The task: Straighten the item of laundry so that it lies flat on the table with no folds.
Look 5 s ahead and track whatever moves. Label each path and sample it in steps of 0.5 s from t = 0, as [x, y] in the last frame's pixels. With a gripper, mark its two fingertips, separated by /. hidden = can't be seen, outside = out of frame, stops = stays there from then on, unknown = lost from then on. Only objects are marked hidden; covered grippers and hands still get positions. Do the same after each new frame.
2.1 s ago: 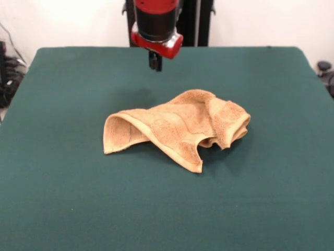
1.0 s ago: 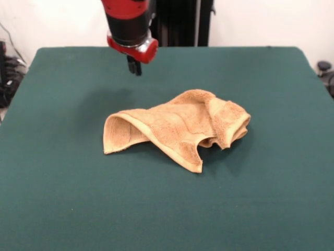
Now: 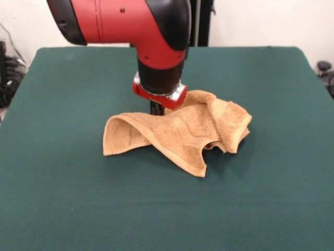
orange towel: [181, 130] [181, 131] [181, 131] [181, 131] [181, 132] [181, 132] [181, 133] [182, 136] [183, 139] [184, 143] [194, 162]
gripper: [158, 119]/[158, 119] [158, 119]/[158, 119] [158, 120]/[158, 120] [158, 120]/[158, 120] [157, 121]/[157, 121] [157, 121]/[157, 121] [157, 121]/[156, 121] [157, 123]/[157, 123] [158, 125]/[158, 125] [159, 129]/[159, 128] [159, 145]/[159, 144]

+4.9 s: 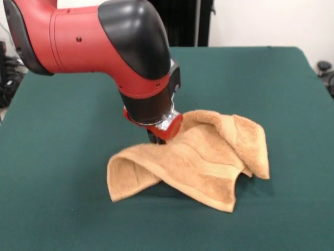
orange towel: [192, 159] [202, 172] [205, 174] [205, 175] [209, 177] [218, 182] [238, 184] [272, 183] [264, 179] [238, 170] [222, 168]
gripper: [159, 144]/[159, 143] [162, 168]/[158, 166] [163, 174]/[160, 171] [164, 174]/[160, 172] [165, 176]/[165, 176] [170, 183]/[170, 183] [191, 180]/[191, 180] [230, 172]/[230, 172] [222, 167]/[222, 167] [196, 151]/[196, 151] [176, 150]/[176, 150]

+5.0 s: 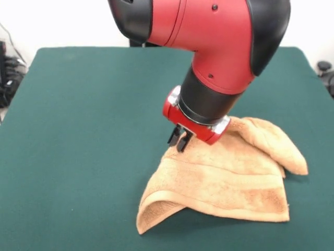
orange towel: [222, 168] [214, 168] [202, 165] [179, 151] [157, 130] [150, 128] [149, 124] [142, 110] [124, 121] [120, 124] [120, 124]
gripper: [176, 149]/[176, 149] [169, 148]/[169, 148] [159, 140]/[159, 140] [153, 110]/[153, 110] [149, 80]/[149, 80] [145, 80]/[145, 80] [145, 79]/[145, 79] [149, 51]/[149, 51] [151, 27]/[151, 27] [150, 23]/[150, 23] [130, 86]/[130, 86]

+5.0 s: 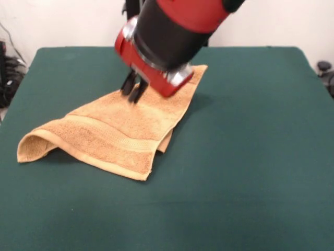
gripper: [129, 89]/[129, 89] [118, 125]/[118, 125] [114, 147]/[114, 147] [117, 190]/[117, 190] [138, 204]/[138, 204] [140, 207]/[140, 207] [151, 210]/[133, 198] [177, 205]/[157, 192] [189, 191]/[170, 179] [176, 165]/[159, 153] [170, 163]/[154, 151]

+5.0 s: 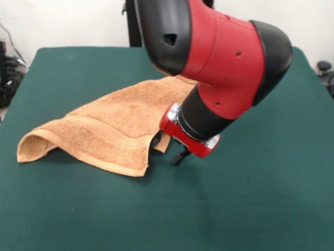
gripper: [170, 163]/[154, 151] [169, 164]/[152, 151] [165, 166]/[149, 153] [160, 172]/[143, 159] [152, 178]/[134, 164] [122, 177]/[105, 163] [104, 170]/[89, 156] [104, 171]/[89, 156] [104, 170]/[90, 157] [98, 164]/[98, 164] [106, 160]/[106, 160]

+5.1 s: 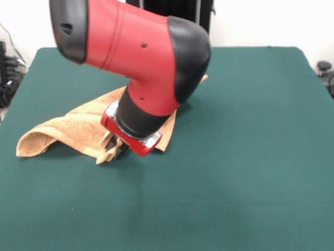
orange towel: [115, 121] [117, 113] [118, 111] [117, 107] [116, 101] [110, 95] [103, 93] [102, 92] [98, 89] [97, 92] [98, 104]
gripper: [110, 157]/[110, 157] [124, 123]/[124, 123] [121, 109]/[121, 109] [117, 104]/[117, 104] [98, 76]/[98, 76] [79, 53]/[79, 53] [71, 47]/[71, 47] [70, 45]/[70, 45] [66, 32]/[66, 32] [67, 31]/[66, 31] [64, 37]/[50, 17]

